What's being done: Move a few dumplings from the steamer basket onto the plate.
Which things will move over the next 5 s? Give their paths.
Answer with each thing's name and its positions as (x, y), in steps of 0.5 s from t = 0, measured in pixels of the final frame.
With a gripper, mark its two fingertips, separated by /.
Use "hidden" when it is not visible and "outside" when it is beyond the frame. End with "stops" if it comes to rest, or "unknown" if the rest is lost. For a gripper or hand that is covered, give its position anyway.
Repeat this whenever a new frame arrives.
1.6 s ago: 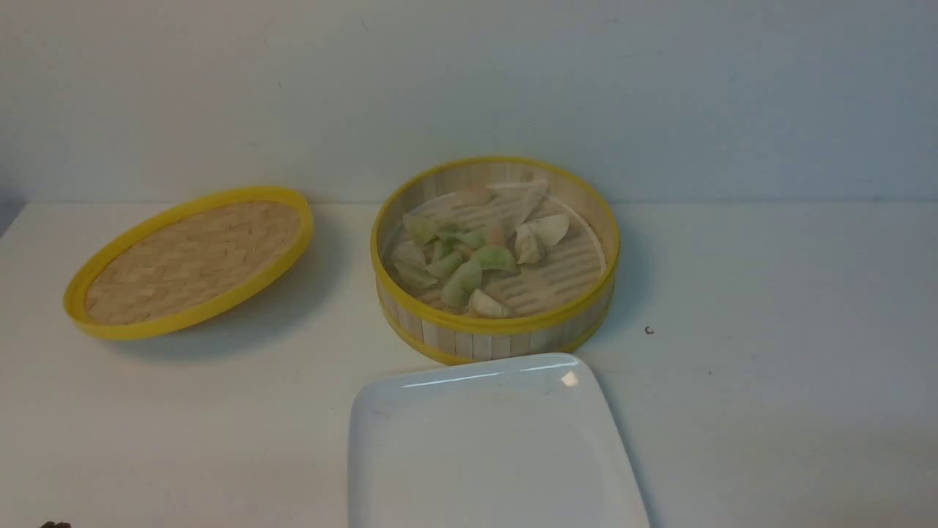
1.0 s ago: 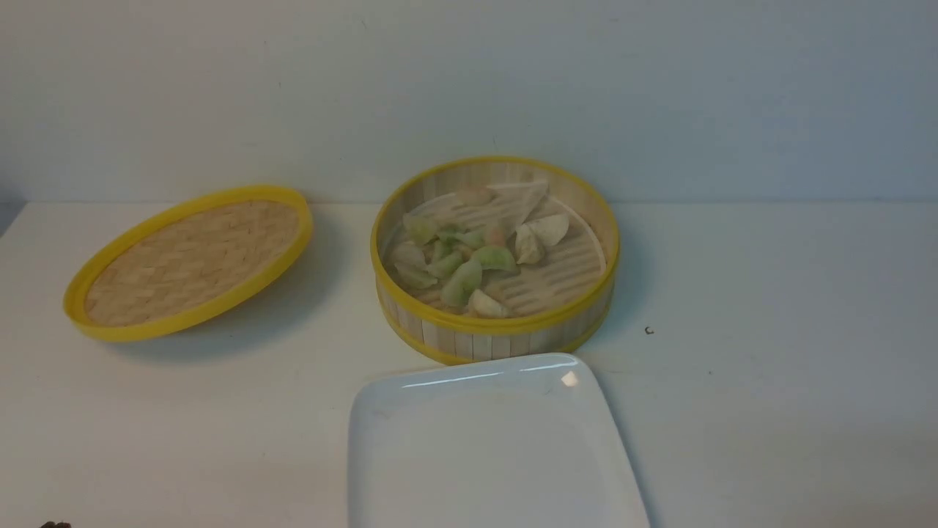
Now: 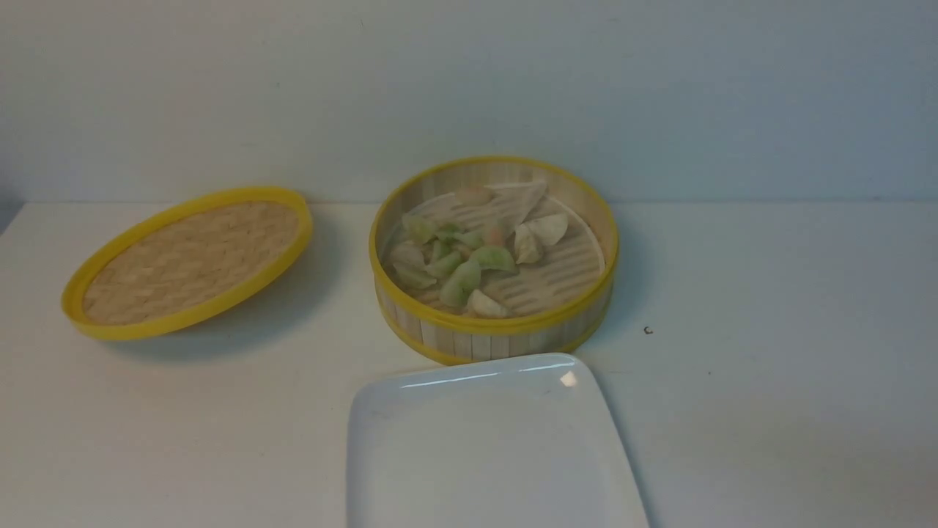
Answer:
green dumpling: (462, 283) (462, 283) (462, 283) (462, 283) (462, 283) hidden (442, 313) (426, 426) (429, 508) (416, 513) (416, 513)
robot's left gripper: outside (58, 242)/(58, 242) (385, 364)/(385, 364) (446, 260)/(446, 260) (451, 283)/(473, 294) (455, 281)/(476, 292) (443, 208)/(466, 218) (423, 468)/(444, 483) (429, 470)/(471, 504) (348, 329)/(349, 330) (251, 448)/(252, 448)
robot's right gripper: outside outside (920, 498)/(921, 498) (935, 483)/(936, 483) (936, 479)/(936, 479) (928, 476)/(928, 476) (927, 476)/(928, 476) (921, 466)/(922, 466) (917, 402)/(918, 402) (681, 284)/(681, 284) (481, 257)/(502, 247)

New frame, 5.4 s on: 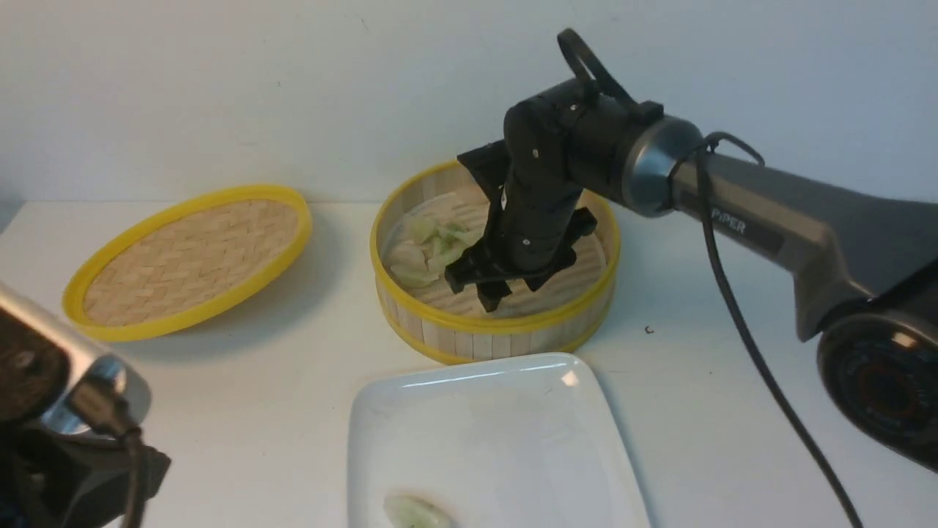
white dumpling: (495, 305) (507, 308) (503, 384) (499, 460) (494, 483) (489, 492) stops
robot's left gripper: (163, 473)/(163, 473) (45, 439)/(46, 439) outside outside outside (82, 302)/(82, 302) (181, 259)/(181, 259) (243, 267)/(243, 267) (248, 270)/(249, 270) (175, 356)/(175, 357) (48, 511)/(48, 511)
robot's right gripper: (489, 300)/(527, 284) (492, 307)/(513, 298) (456, 177)/(483, 168) (475, 463)/(500, 448) (458, 436)/(505, 403) (797, 27)/(797, 27) outside outside stops

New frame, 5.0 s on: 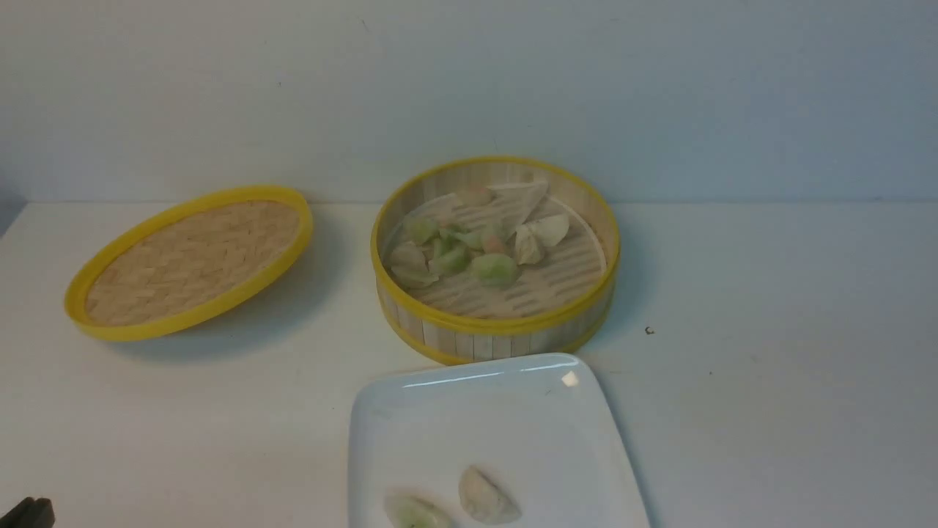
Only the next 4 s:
robot's left gripper: (48, 511)/(48, 511) outside stops

